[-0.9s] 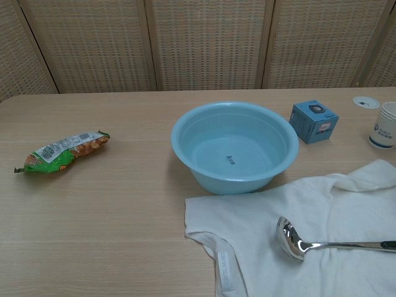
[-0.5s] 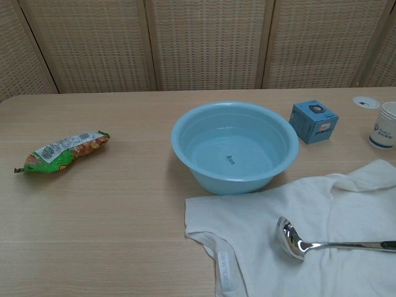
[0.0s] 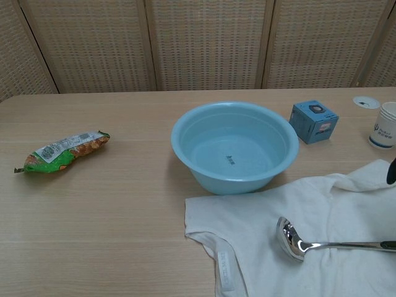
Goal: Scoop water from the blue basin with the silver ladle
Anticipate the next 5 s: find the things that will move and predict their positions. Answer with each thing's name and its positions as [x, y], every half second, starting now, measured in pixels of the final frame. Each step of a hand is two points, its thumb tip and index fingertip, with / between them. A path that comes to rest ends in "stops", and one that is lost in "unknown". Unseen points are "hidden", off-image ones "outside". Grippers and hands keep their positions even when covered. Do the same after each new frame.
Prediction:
silver ladle: [343, 244] [343, 244] [343, 244] [343, 244] [344, 243] [340, 240] [339, 231] [326, 184] [292, 130] [283, 106] [287, 105]
five-fingered robot hand: [395, 203]/[390, 182] [383, 244]/[371, 221] [385, 248]/[374, 227] [385, 251]/[376, 234] [384, 248]/[380, 239] [384, 231]/[382, 226] [385, 208]/[383, 202] [375, 158]/[369, 149] [341, 99]/[334, 92] [324, 77]/[320, 72] [314, 80]/[309, 76]

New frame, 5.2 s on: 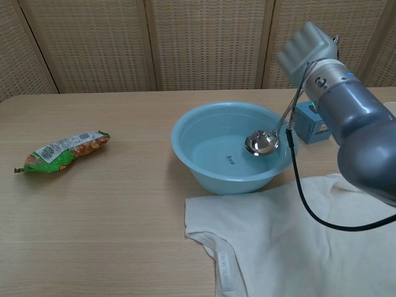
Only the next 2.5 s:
silver ladle: [289, 106] [276, 121] [268, 137] [275, 123] [285, 100] [287, 87]
five-fingered robot hand: [309, 82]/[305, 79] [295, 106]/[290, 103] [296, 120]/[291, 117] [308, 99]/[303, 94] [322, 68]/[317, 64] [324, 55]/[319, 51]

